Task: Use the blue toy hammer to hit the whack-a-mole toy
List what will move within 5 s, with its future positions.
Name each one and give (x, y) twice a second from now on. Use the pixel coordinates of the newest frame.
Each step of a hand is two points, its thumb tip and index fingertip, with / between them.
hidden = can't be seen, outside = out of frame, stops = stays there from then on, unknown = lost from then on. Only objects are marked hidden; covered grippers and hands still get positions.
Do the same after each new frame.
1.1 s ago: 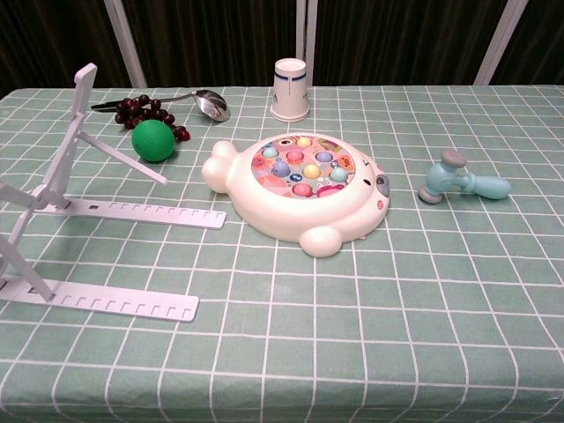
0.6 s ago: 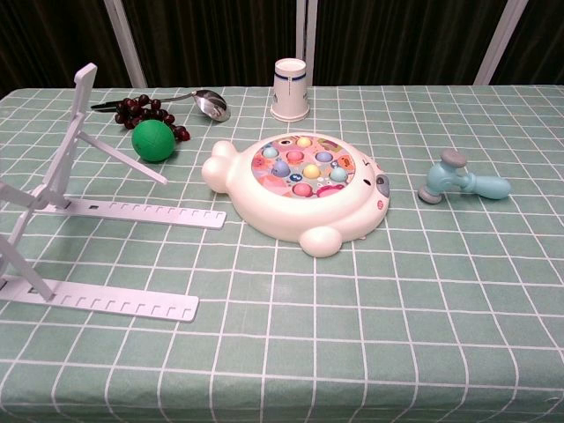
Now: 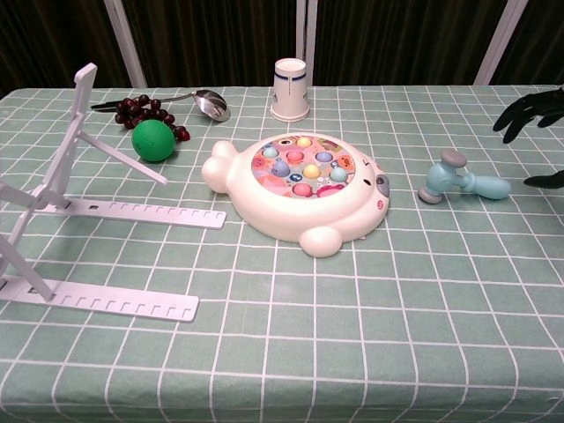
blue toy hammer: (460, 180) (460, 180) (460, 180) (460, 180) (462, 175) (454, 150) (401, 121) (367, 143) (345, 136) (324, 135) (321, 120)
right robot hand: (524, 182)/(494, 130) (477, 188)/(459, 153) (459, 188)/(449, 160) (456, 187)/(450, 163) (456, 182)/(453, 160) (448, 158)/(441, 135) (394, 130)/(381, 106) (360, 151)/(344, 128) (338, 143)/(322, 121) (318, 142)/(301, 120) (314, 128)/(298, 104)

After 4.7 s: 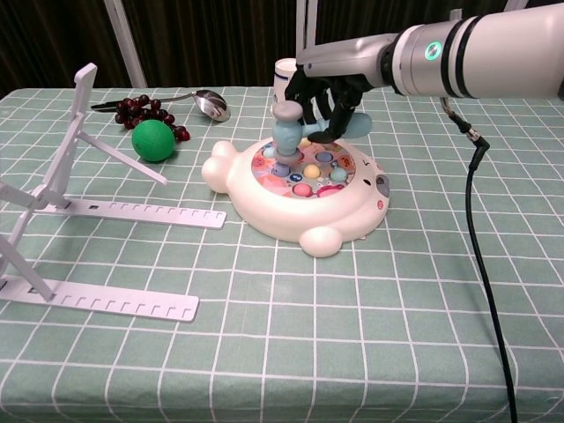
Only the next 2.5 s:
blue toy hammer: (316, 130) (325, 113) (429, 133) (437, 173) (433, 175) (433, 175)
right robot hand: (308, 137)/(293, 115) (317, 122)/(301, 97) (421, 140)/(412, 117) (430, 179)/(422, 156) (437, 193)/(420, 157) (444, 189)/(412, 145)

